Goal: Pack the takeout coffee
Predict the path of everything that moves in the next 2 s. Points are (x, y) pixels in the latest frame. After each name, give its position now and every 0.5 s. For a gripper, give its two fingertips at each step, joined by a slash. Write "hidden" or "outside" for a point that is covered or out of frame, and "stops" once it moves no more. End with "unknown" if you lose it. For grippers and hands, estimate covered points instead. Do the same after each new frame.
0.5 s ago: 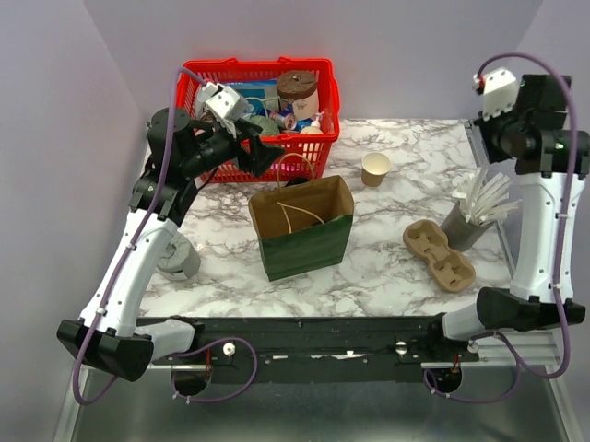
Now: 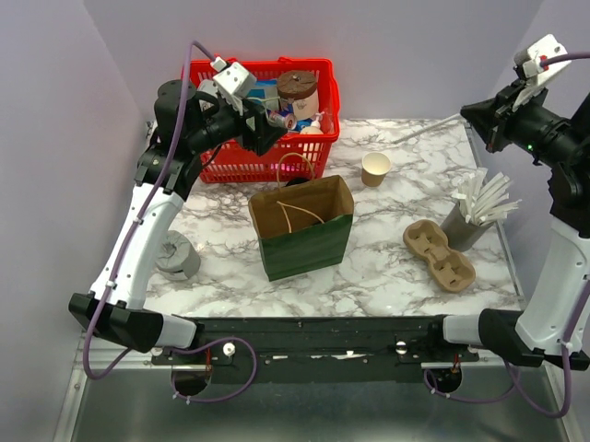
white wrapped straw: (428, 128) (347, 162) (322, 205) (321, 220) (321, 220)
robot's left gripper: (263, 107)/(286, 127) (254, 109)/(278, 130) (249, 110)/(273, 131) (239, 109)/(269, 131) (217, 103)/(251, 120)
robot's right gripper: (461, 107)/(461, 107) (380, 128)/(380, 128) (328, 173)/(332, 159) (337, 143)/(364, 112) (362, 103)/(402, 88)

